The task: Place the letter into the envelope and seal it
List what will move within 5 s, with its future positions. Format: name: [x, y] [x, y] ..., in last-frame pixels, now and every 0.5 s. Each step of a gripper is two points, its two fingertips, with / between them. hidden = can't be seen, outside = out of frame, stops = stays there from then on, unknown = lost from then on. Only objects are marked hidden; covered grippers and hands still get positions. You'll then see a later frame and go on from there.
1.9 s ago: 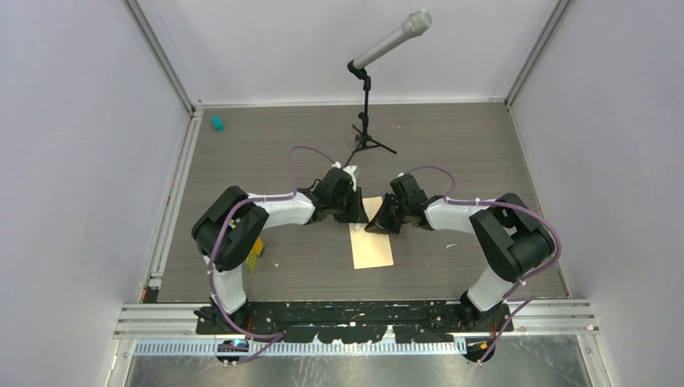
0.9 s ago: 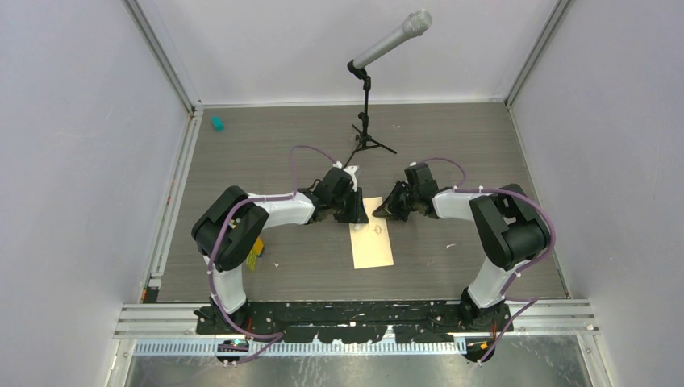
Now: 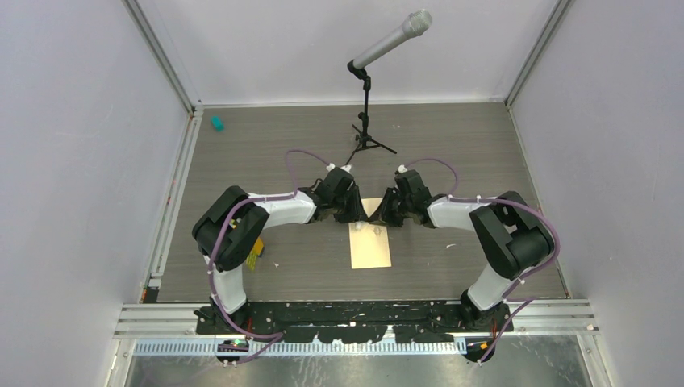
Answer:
robot's right gripper: [370, 222]/[370, 222] [368, 230]/[368, 230] [373, 239]/[374, 239] [388, 258]/[388, 258] [384, 251]/[384, 251] [376, 240]/[376, 240] [370, 236]/[370, 236] [365, 225]/[366, 225] [367, 219]/[367, 219] [374, 214]/[374, 214] [372, 230]/[372, 230]

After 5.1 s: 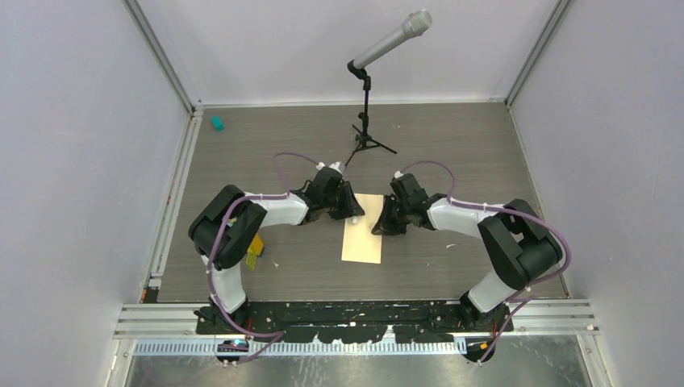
green and white glue stick: [354, 215] [355, 209] [360, 199] [361, 205] [362, 207] [362, 206] [363, 207] [365, 213] [366, 214] [363, 209] [361, 207]
robot's left gripper: [358, 214]/[363, 213] [357, 213]/[362, 212] [367, 204]/[370, 206] [371, 212]/[373, 217] [366, 207]/[369, 212] [366, 205]/[369, 210] [368, 205]/[371, 211] [373, 214]/[374, 219] [371, 216]/[372, 221] [364, 209]/[367, 215] [361, 205]/[364, 211]
robot's right gripper: [374, 232]/[375, 232] [374, 208]/[380, 210] [376, 184]/[391, 188] [369, 191]/[382, 192] [363, 197]/[377, 197] [364, 199]/[371, 199] [363, 197]/[370, 196] [366, 200]/[371, 199] [365, 206]/[379, 202] [364, 197]/[378, 199] [361, 198]/[371, 199]

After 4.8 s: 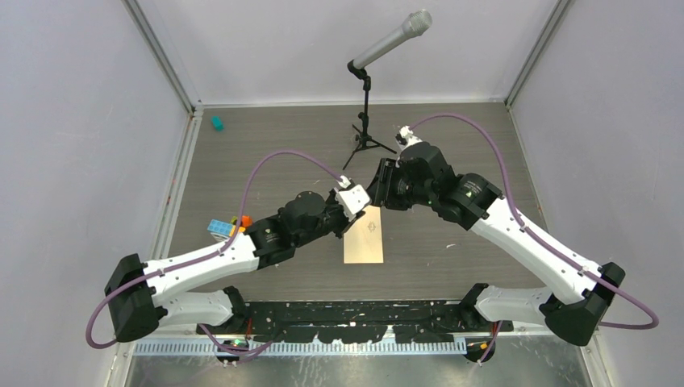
robot's left gripper: [360, 205]/[364, 211] [361, 205]/[365, 210] [364, 210]/[367, 215] [368, 229]/[369, 234] [360, 214]/[363, 220] [356, 208]/[359, 214] [361, 216]/[364, 222] [364, 224]/[366, 230] [355, 208]/[359, 214] stops
robot's right gripper: [362, 198]/[374, 200] [359, 200]/[368, 201] [360, 203]/[366, 204] [356, 220]/[367, 215] [356, 204]/[368, 205] [356, 204]/[364, 205] [357, 207]/[363, 206] [354, 220]/[370, 214] [354, 203]/[368, 205] [355, 201]/[364, 202] [353, 203]/[361, 205]

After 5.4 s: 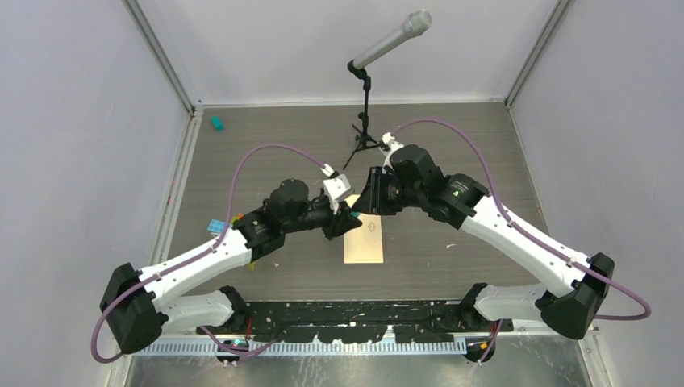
green and white glue stick: [355, 214] [360, 223] [358, 216] [355, 213] [355, 218] [351, 214] [339, 202] [326, 200] [324, 198] stops
robot's left gripper: [360, 217]/[362, 223] [367, 234]/[368, 239] [359, 218]/[362, 224] [356, 212]/[359, 217] [360, 222]/[362, 227] [364, 225]/[366, 229] [341, 204]/[345, 204] [329, 199]/[334, 197] [327, 197]/[332, 195] stops
robot's right gripper: [354, 209]/[361, 209] [355, 223]/[367, 216] [356, 207]/[366, 208] [356, 207]/[362, 208] [355, 213]/[360, 212] [358, 216]/[372, 210] [395, 182]/[411, 184] [401, 187]/[416, 189] [399, 184]/[412, 186] stops

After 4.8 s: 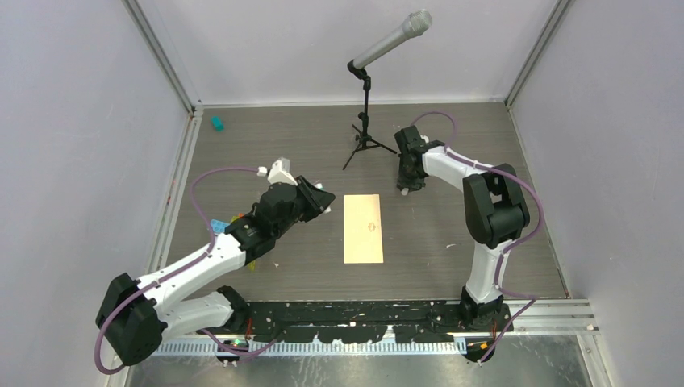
green and white glue stick: [324, 198] [323, 188] [331, 172] [337, 165] stops
small white glue cap: [405, 190] [389, 178] [358, 179] [355, 170] [351, 167] stops
robot's left gripper: [327, 197]/[331, 195] [330, 188]/[331, 183] [339, 172]/[339, 166] [346, 161]/[345, 156] [350, 160]/[348, 154] [352, 159]/[350, 153] [352, 159]/[350, 153] [351, 161]/[350, 155] stops
robot's right gripper: [403, 189]/[409, 190] [390, 174]/[396, 176] [360, 176]/[365, 176] [357, 166]/[361, 167] [355, 167]/[359, 167] [354, 167]/[358, 167] [353, 167]/[357, 168] [351, 169]/[355, 169] stops

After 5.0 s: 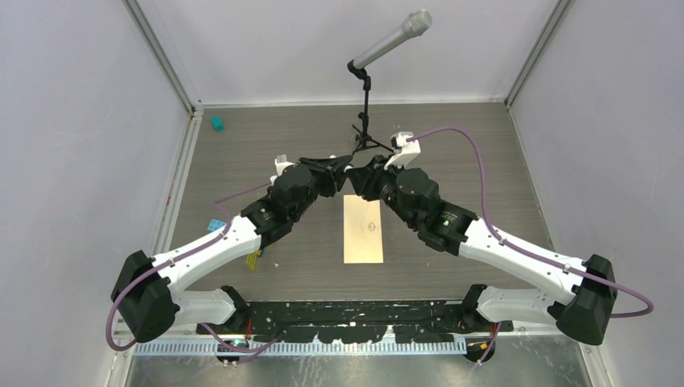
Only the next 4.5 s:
green and white glue stick: [340, 164] [340, 164] [335, 165] [327, 186] [329, 219] [334, 228] [335, 229] [337, 233] stops
small white glue cap: [347, 170] [349, 173] [343, 177] [330, 198] [329, 231] [331, 239] [333, 240] stops
robot's left gripper: [352, 164]/[352, 159] [352, 165]/[353, 160] [340, 162]/[341, 157] [334, 184]/[339, 182] [333, 229]/[338, 229] [332, 232]/[338, 233] [331, 231]/[339, 232] [330, 231]/[343, 232] [330, 230]/[345, 232] [323, 217]/[353, 221]
robot's right gripper: [349, 170]/[356, 170] [351, 172]/[357, 171] [360, 183]/[381, 181] [378, 192]/[404, 193] [388, 205]/[413, 210] stops

